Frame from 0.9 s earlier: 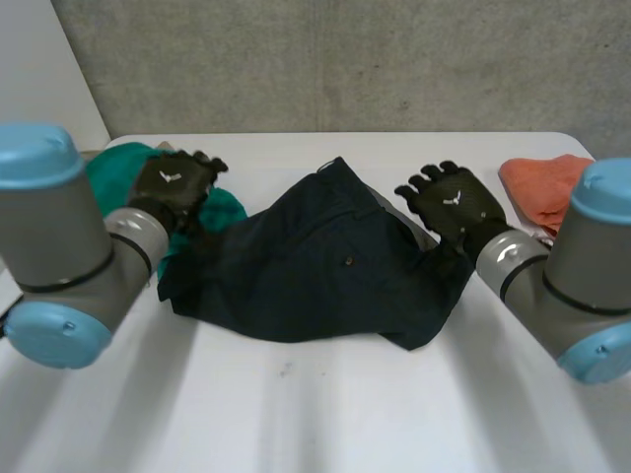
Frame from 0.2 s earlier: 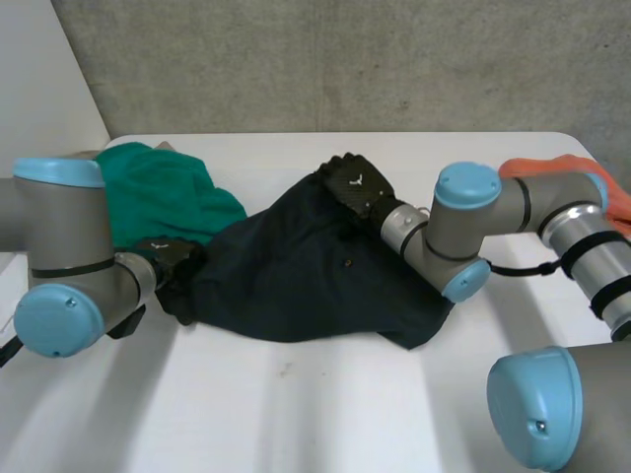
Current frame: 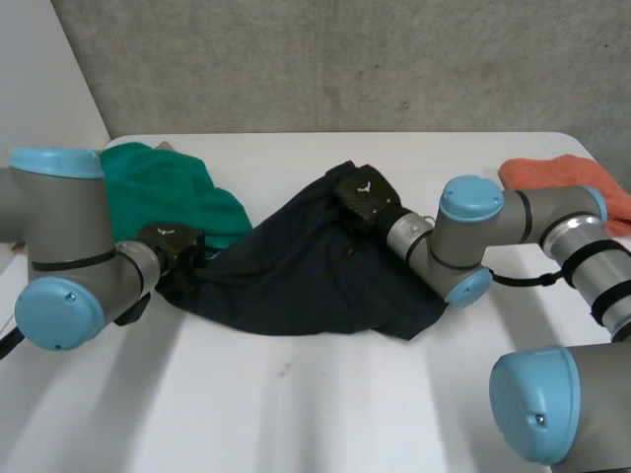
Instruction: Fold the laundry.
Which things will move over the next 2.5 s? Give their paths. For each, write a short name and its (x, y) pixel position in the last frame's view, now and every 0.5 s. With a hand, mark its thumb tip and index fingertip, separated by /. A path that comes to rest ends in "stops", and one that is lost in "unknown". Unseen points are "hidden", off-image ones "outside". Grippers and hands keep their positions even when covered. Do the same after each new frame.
black shorts: (314, 266) (328, 183) (343, 100) (342, 55) (353, 254) (370, 320)
left robot hand: (188, 283)/(198, 264) outside outside outside (254, 312)/(272, 290) (270, 370)/(290, 345)
right robot hand: (346, 213)/(336, 193) outside outside outside (470, 305)/(455, 283) (500, 364)/(484, 342)

